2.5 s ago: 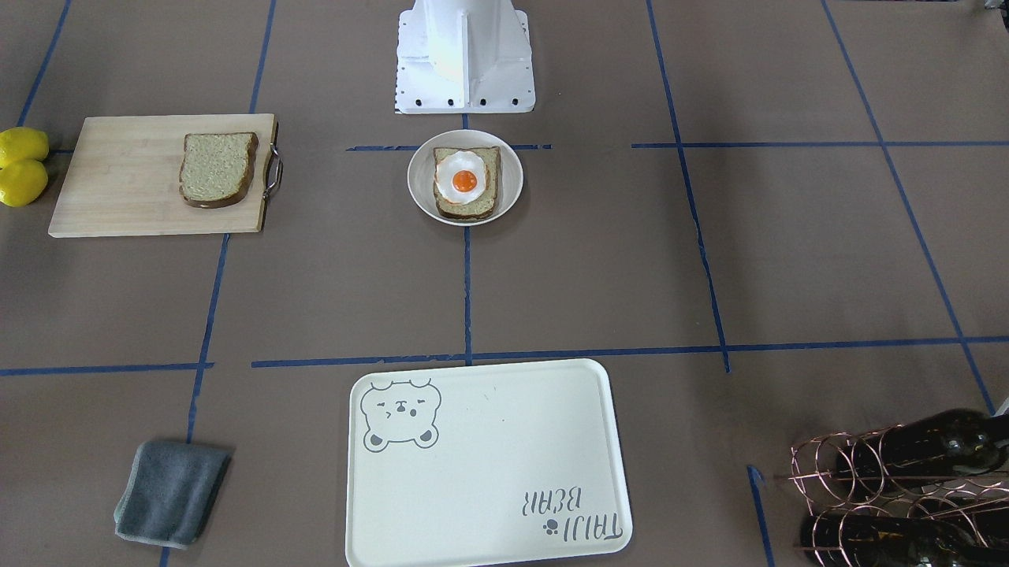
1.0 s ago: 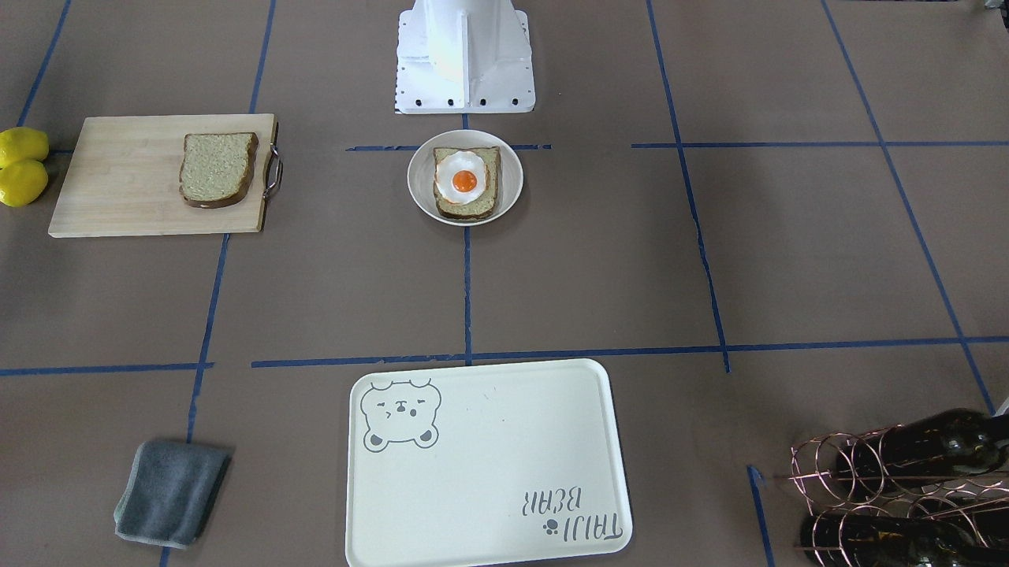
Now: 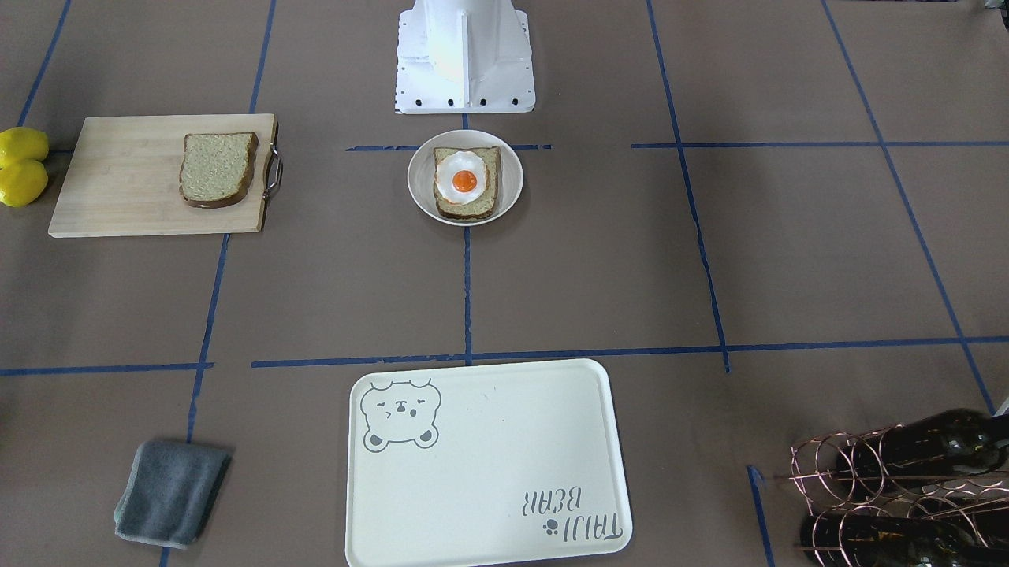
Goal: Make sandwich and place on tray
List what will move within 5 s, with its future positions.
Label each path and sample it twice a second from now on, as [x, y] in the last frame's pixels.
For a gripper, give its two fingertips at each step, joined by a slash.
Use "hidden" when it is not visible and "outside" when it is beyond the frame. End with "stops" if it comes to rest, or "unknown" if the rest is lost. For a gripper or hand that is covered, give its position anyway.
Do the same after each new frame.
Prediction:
plain bread slice: [218, 169] [218, 169] [218, 169] [218, 169] [218, 169] [218, 169] [218, 169] [221, 166] [225, 163] [236, 160] [267, 158]
robot's right gripper: outside [34, 183]/outside [145, 190]/[89, 202] [179, 174]/[133, 182] [207, 169]/[175, 175] [196, 163]/[171, 168] [201, 170]/[177, 174] [196, 174]/[188, 176] [196, 171]/[191, 172] [203, 160]/[201, 160] [213, 143]/[210, 144]

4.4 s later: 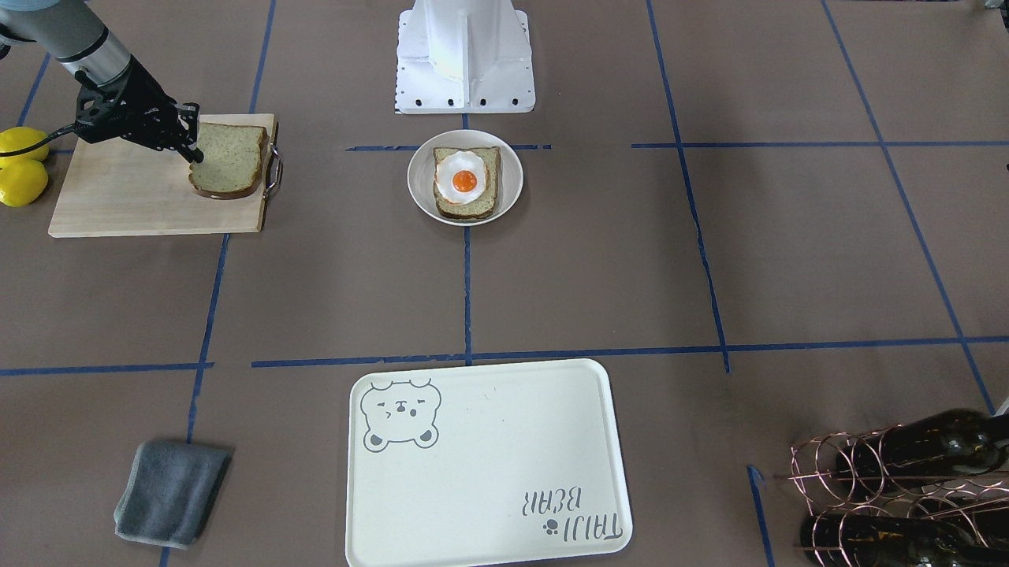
plain bread slice: [229, 161] [260, 158] [291, 156] [346, 155] [423, 156] [458, 161] [466, 168] stops
robot's right gripper: [203, 162]/[199, 163] [209, 147]/[207, 148] [250, 145]/[248, 146] [322, 166]/[320, 167] [403, 159]/[400, 160] [444, 163]/[441, 164] [443, 170]/[440, 171] [442, 171]/[440, 172] [453, 165]/[421, 177] [420, 192]/[369, 208] [311, 238]/[253, 256]

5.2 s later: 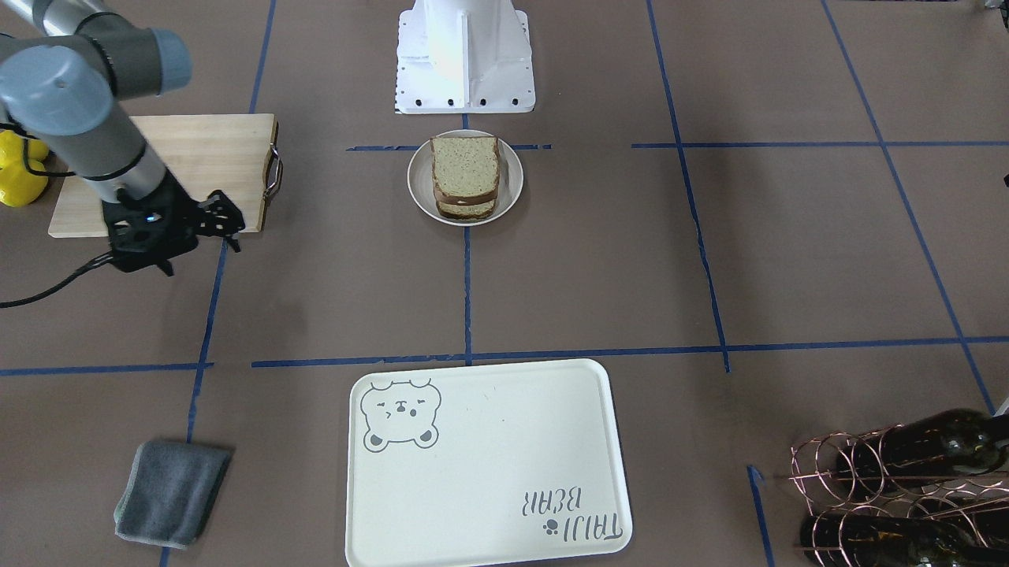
robot's left gripper: outside [969, 213]/[911, 187] [825, 198]/[772, 181] [666, 181]/[618, 169] [579, 168]/[536, 161] [551, 179]/[520, 177] [539, 172]/[512, 171] [530, 175]/[512, 174] [524, 177]/[510, 176] [517, 175]/[515, 175] [514, 174]/[512, 174]
robot's right gripper: [238, 249]/[177, 270] [35, 226]/outside outside outside outside stops

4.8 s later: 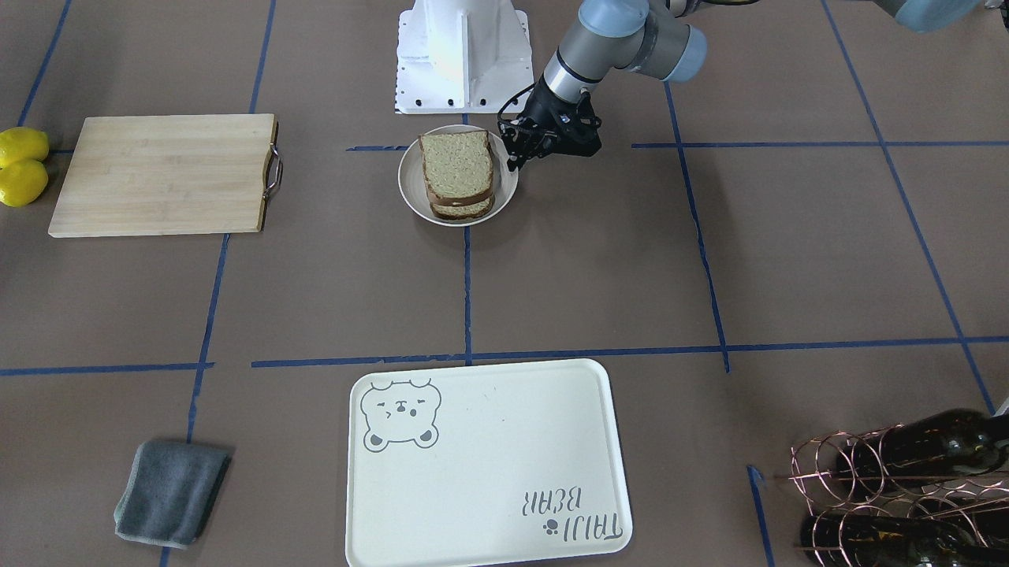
plain bread slice: [457, 167] [463, 204] [468, 245] [466, 335] [467, 414] [476, 430] stops
round white plate: [457, 175] [464, 219] [470, 267] [470, 361] [471, 441] [482, 453] stops
bread slice with fried egg: [459, 181] [465, 225] [471, 272] [471, 366] [473, 446] [482, 457] stops
robot's left gripper: [513, 171]/[511, 171] [522, 191]/[520, 191] [536, 258]/[534, 257] [539, 355]/[536, 355] [544, 420]/[541, 420] [552, 435]/[549, 435] [568, 434]/[531, 436] [586, 433]/[526, 430] [641, 379]/[580, 367] [759, 319]/[694, 297] [921, 292]/[851, 269]

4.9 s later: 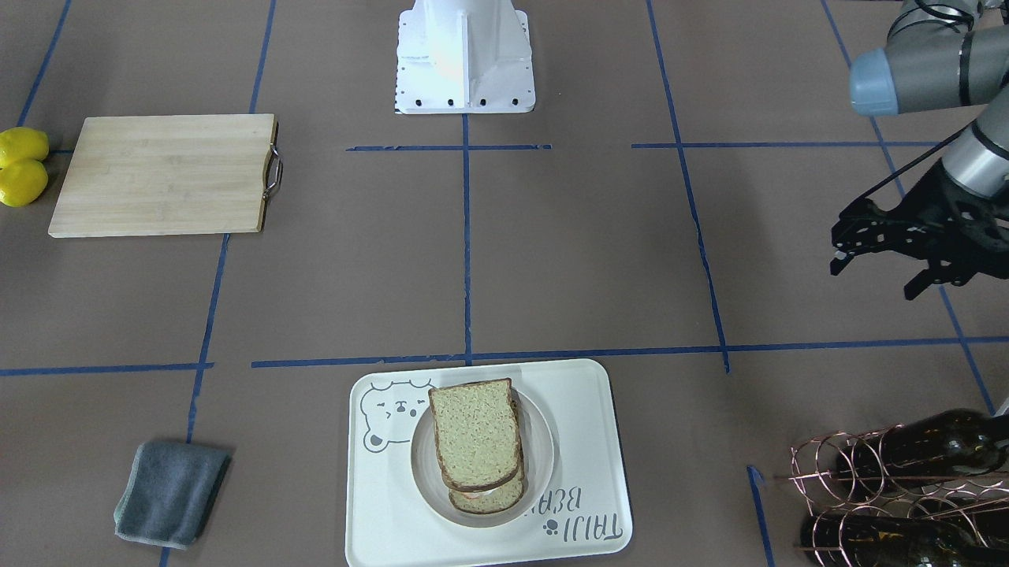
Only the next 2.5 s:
robot's left gripper: [900, 296]/[831, 272] outside/[957, 224] outside/[975, 186] outside/[975, 175] outside/[998, 163] outside

